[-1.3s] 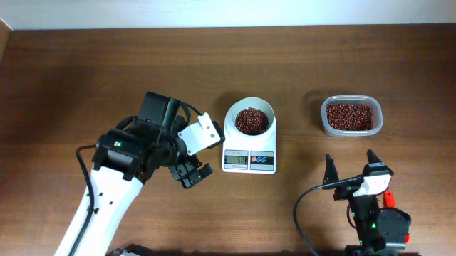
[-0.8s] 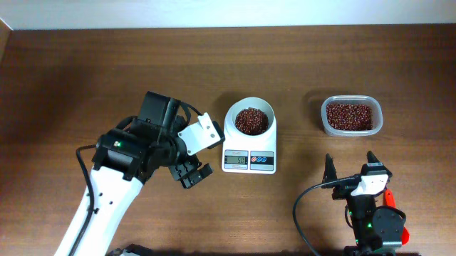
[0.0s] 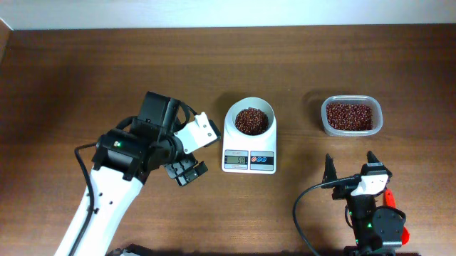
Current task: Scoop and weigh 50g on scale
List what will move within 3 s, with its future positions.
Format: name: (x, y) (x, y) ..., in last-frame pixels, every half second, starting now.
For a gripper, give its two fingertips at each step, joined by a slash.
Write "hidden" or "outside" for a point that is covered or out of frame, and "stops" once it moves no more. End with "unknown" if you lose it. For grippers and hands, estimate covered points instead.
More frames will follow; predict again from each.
robot's left gripper: (183, 134)/(203, 168) (145, 187)/(182, 214) (109, 221)/(156, 239) (91, 239)/(146, 250) (122, 152)/(165, 158) (128, 154)/(167, 157) (132, 153)/(171, 158)

